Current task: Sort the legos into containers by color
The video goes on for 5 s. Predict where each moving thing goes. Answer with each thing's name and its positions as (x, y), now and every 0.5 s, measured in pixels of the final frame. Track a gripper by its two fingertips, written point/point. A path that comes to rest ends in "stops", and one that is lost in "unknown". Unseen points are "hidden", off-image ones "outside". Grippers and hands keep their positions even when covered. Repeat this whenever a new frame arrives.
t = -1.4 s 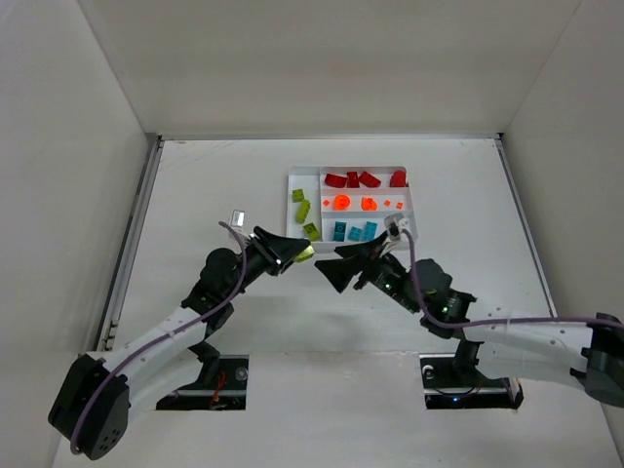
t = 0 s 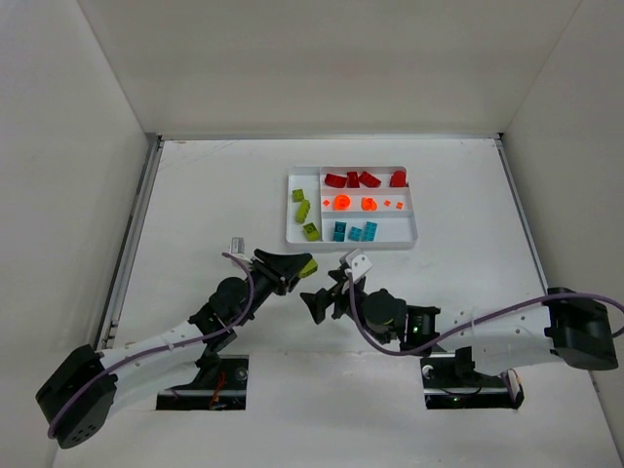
lime green lego brick: (307, 268) (309, 268) (310, 268) (310, 268) (311, 266) (317, 271) (321, 275) (321, 276) (326, 274) (318, 235) hidden
teal lego brick: hidden hidden hidden hidden (308, 259) (313, 264) (316, 268) (317, 269) (297, 257) (283, 251) (278, 251)
robot's left gripper: (308, 260)/(309, 254) (310, 261)/(311, 255) (311, 262)/(311, 255) (311, 261)/(311, 255) (310, 262)/(310, 252) (307, 260)/(308, 250) (314, 261)/(316, 254) (315, 262)/(317, 257) (297, 251)/(299, 246) (281, 243)/(285, 239) (274, 243)/(278, 239)
robot's right gripper: (301, 291)/(327, 271) (295, 277)/(321, 261) (295, 273)/(311, 263) (295, 272)/(312, 262) (294, 270)/(311, 261) (305, 281)/(320, 270) (307, 282)/(321, 272) (307, 281)/(321, 271) (312, 281)/(326, 271) (304, 220)/(319, 216) (292, 187)/(307, 187)

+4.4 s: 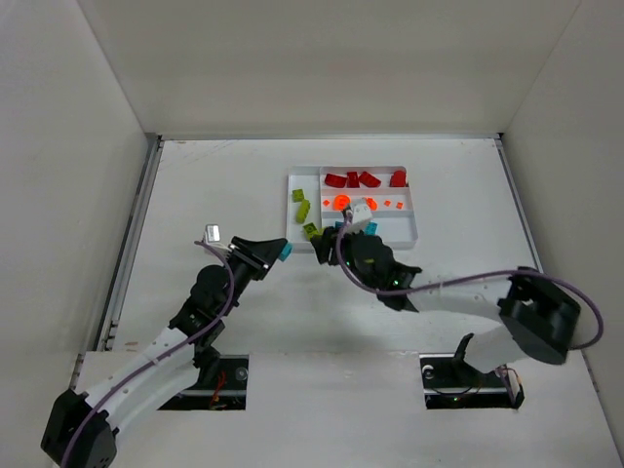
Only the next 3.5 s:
lime green lego brick: (318, 235) hidden hidden (296, 200) hidden (296, 200) stops
teal lego brick: (284, 251) (279, 251) (282, 255) (309, 253) (349, 242) hidden hidden (383, 225)
robot's left gripper: (281, 243)/(284, 239) (276, 243)/(280, 239) (274, 248)/(279, 243) (301, 246)/(308, 242) (364, 224)/(373, 223) (385, 223)/(395, 224) (346, 202)/(381, 203) (222, 250)/(253, 234)
robot's right gripper: (311, 238)/(327, 232) (290, 188)/(306, 187) (294, 190)/(315, 191) (345, 192)/(354, 193) (409, 219)/(419, 224) (419, 218)/(432, 226) (423, 221)/(430, 225) (432, 219)/(443, 228)

